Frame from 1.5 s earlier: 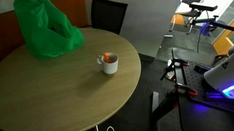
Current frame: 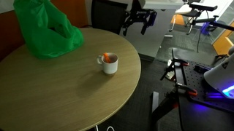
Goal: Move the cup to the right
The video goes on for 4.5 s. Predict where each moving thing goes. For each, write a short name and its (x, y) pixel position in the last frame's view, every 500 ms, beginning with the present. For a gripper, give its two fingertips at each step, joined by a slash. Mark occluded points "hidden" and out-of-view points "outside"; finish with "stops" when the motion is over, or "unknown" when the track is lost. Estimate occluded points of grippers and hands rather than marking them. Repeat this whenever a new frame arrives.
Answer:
white mug: (109, 63) (109, 63) (109, 63) (108, 63) (108, 64) (107, 62) (106, 53) (109, 46) (114, 47) (118, 49)
orange marker: (107, 58) (107, 58) (107, 58) (107, 59) (106, 59) (104, 57) (104, 47) (107, 39) (112, 41) (116, 43)
black robot gripper: (125, 35)/(143, 34) (119, 46)/(136, 44) (113, 56)/(130, 53) (112, 61)/(125, 58) (114, 62)/(120, 61) (114, 61)/(117, 60) (114, 52)/(116, 52) (117, 45)/(119, 45) (121, 46)/(123, 46) (125, 47)/(127, 47)

